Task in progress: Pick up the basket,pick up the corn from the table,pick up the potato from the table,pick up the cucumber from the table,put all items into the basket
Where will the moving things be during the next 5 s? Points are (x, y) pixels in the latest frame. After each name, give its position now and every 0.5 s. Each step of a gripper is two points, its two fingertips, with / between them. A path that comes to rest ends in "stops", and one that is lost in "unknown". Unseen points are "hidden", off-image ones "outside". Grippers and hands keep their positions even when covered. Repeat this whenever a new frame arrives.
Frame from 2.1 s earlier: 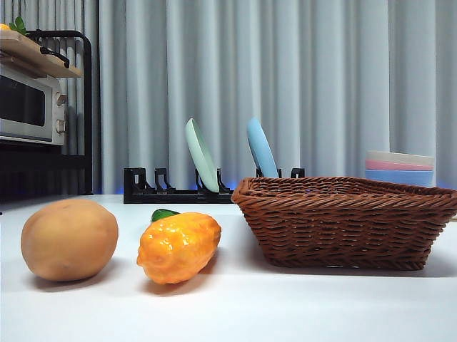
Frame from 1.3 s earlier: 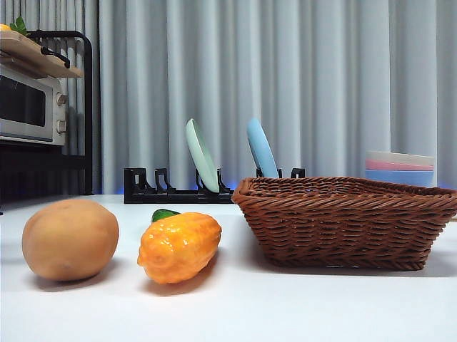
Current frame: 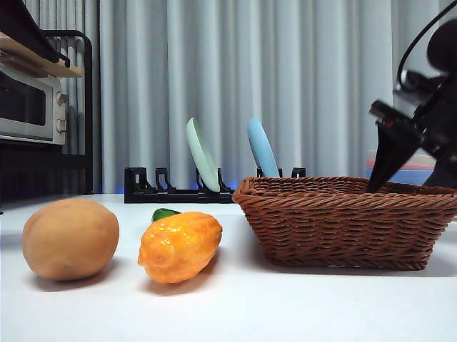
brown wicker basket: (346, 222) (356, 183) (351, 86) (351, 86) (350, 113) (310, 121) (254, 113) (293, 117) (303, 118) (302, 120) (286, 122)
green cucumber: (172, 222) (172, 222) (172, 222) (172, 222) (163, 101) hidden hidden hidden hidden hidden hidden
tan potato: (71, 240) (71, 240) (71, 240) (71, 240) (71, 240) (71, 240) (71, 240) (71, 240) (71, 240) (82, 161) (124, 101)
left gripper: (20, 95)/(58, 61) (49, 117)/(82, 83) (123, 173)/(169, 155) (142, 228)/(185, 217) (137, 96)/(166, 98) (160, 55)/(200, 54) (200, 85)/(255, 77) outside (34, 214)/(133, 193) (42, 175)/(136, 156) (87, 117)/(167, 105)
right gripper: (367, 193)/(414, 199) (379, 152)/(389, 155) (381, 57)/(390, 60) (381, 57)/(390, 60) (374, 84)/(384, 87) (338, 91)/(347, 94) (293, 80)/(301, 84) (327, 86)/(336, 89) (333, 89)/(341, 92) (331, 91)/(339, 93) (316, 90)/(325, 93)

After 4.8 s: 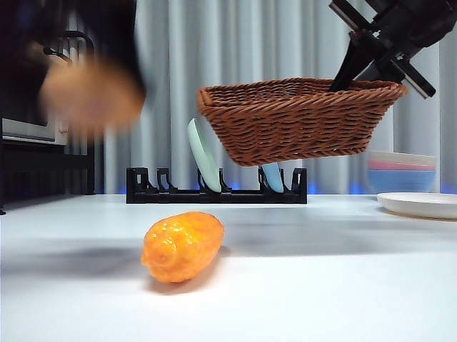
brown wicker basket: (300, 120) (270, 125) (257, 123) (294, 122) (318, 117) (321, 115) (309, 115) (270, 117) (245, 117) (235, 158) (224, 207)
tan potato: (92, 97) (163, 106) (190, 107) (237, 104) (261, 99) (265, 98) (252, 97) (210, 96) (181, 97) (184, 145) (190, 188)
orange-yellow corn: (180, 247) (180, 247) (180, 247) (180, 247) (180, 247) (180, 247) hidden (220, 28) (242, 67) (248, 140) (242, 194)
left gripper: (49, 118)/(141, 102) (135, 116)/(198, 108) (177, 96)/(234, 90) outside (155, 157)/(243, 133) (149, 240)/(233, 231) outside (201, 26)/(251, 24) (206, 51)/(265, 35) outside outside
right gripper: (329, 91)/(338, 94) (300, 89)/(308, 92) (289, 86)/(298, 89) (323, 94)/(332, 96) (346, 90)/(354, 92) (349, 88)/(358, 91) (339, 86)/(347, 89) (303, 83)/(311, 86) (280, 80)/(288, 84) (281, 121)/(290, 125) (280, 176)/(311, 186)

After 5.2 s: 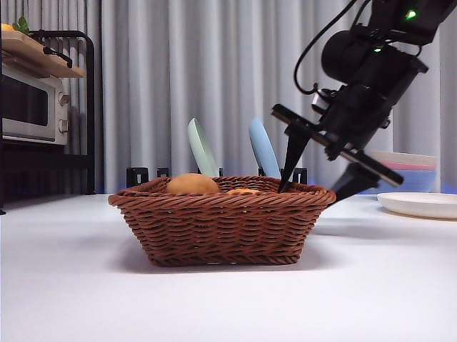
right gripper: (278, 192)/(323, 207) (336, 49)/(361, 58) outside outside outside outside outside outside outside outside outside

